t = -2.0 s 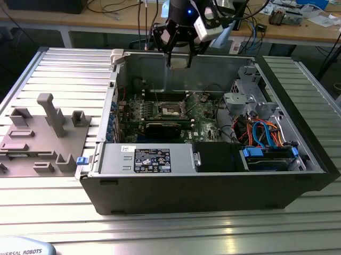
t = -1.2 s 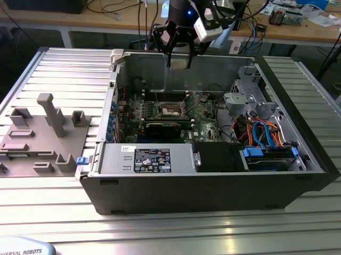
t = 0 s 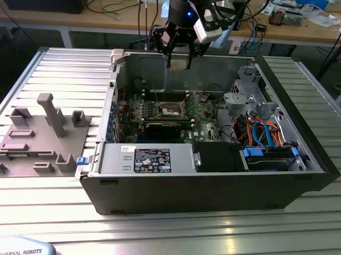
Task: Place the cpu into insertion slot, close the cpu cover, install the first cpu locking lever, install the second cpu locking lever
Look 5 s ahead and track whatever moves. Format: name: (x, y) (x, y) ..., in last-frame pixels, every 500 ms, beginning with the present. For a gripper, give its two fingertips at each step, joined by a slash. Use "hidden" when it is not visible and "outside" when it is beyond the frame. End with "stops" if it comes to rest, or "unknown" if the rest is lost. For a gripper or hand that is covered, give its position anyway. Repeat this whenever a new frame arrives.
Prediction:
gripper: (186, 68)/(170, 67) (186, 68)/(170, 68) (186, 69)/(170, 68) (186, 69)/(170, 69) (186, 70)/(170, 69) (186, 71)/(169, 70) (186, 72)/(169, 71) (186, 73)/(169, 73) stops

